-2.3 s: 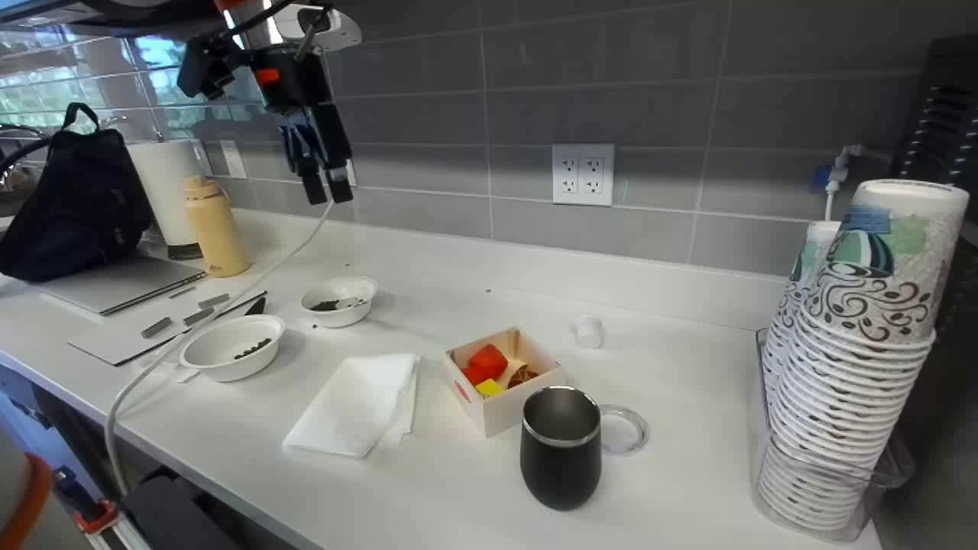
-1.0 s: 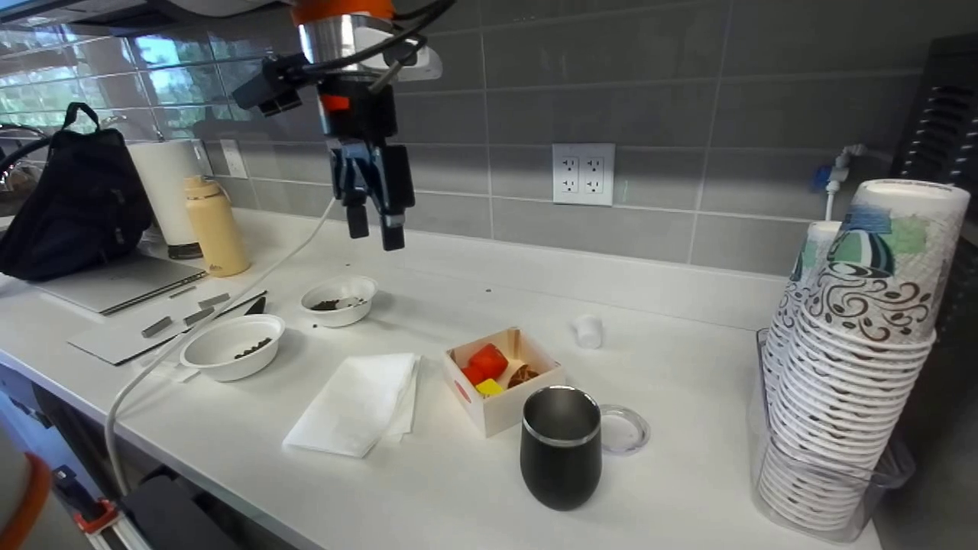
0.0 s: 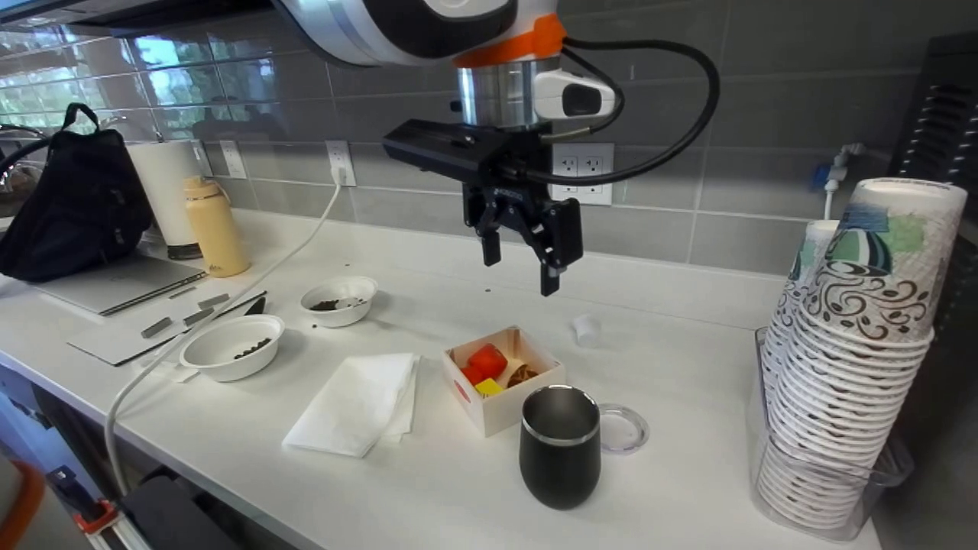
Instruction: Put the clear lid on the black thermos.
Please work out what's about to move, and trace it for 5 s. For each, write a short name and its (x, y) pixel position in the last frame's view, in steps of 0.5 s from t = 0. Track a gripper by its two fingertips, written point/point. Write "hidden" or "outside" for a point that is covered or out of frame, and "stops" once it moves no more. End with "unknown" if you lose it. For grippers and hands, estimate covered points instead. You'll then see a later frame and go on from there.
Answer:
gripper: (549, 293)/(495, 266) (598, 313)/(546, 284) (624, 348)/(576, 312) (628, 402)/(583, 361) (637, 422)/(596, 379) (635, 439)/(597, 394) (636, 443)/(599, 397) (636, 449)/(601, 402) (638, 454)/(603, 408) (629, 468)/(594, 420) (635, 467)/(600, 419)

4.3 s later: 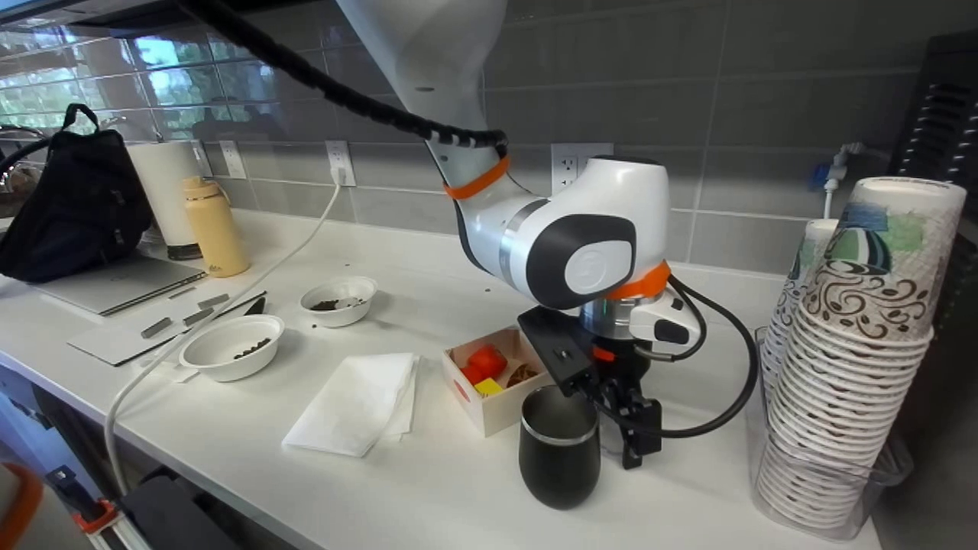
clear plastic lid: (617, 428) (617, 428) (617, 428) (619, 427) (625, 400) (610, 380) (579, 371) (552, 366) (537, 380) (539, 384) (544, 387)
gripper: (631, 464)/(596, 416) (632, 468)/(597, 420) (635, 462)/(602, 418) (637, 456)/(605, 414) (648, 425)/(614, 386) (638, 395)/(604, 356) (609, 381)/(574, 342) (572, 394)/(539, 353) (559, 409)/(527, 363) (560, 427)/(530, 376) (566, 418)/(536, 369)

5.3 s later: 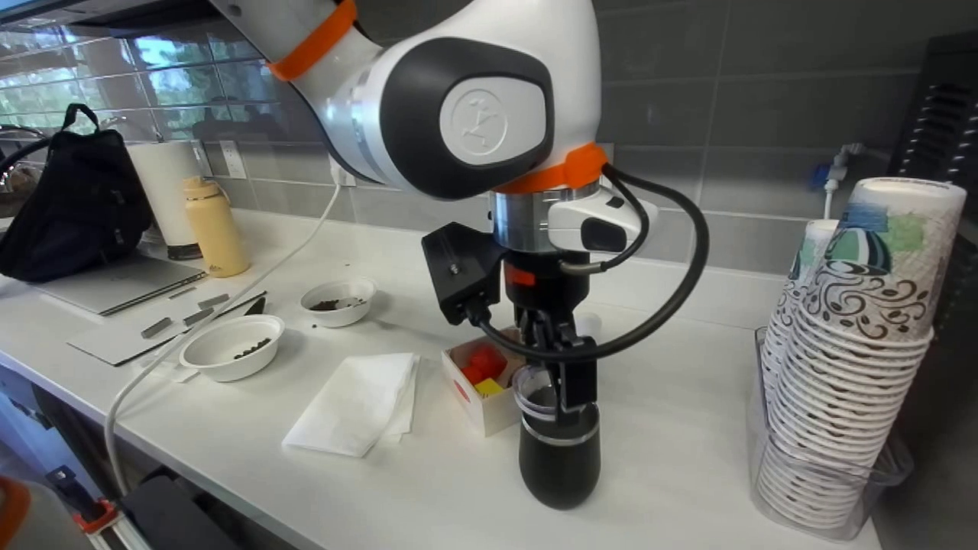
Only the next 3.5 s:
clear plastic lid: (546, 391) (554, 400) (558, 408) stops
gripper: (567, 422)/(538, 374) (574, 432)/(545, 383) (577, 437)/(548, 388) (580, 437)/(550, 387) (579, 436)/(549, 387) (580, 437)/(548, 384) (581, 437)/(548, 383) (583, 417)/(549, 365)

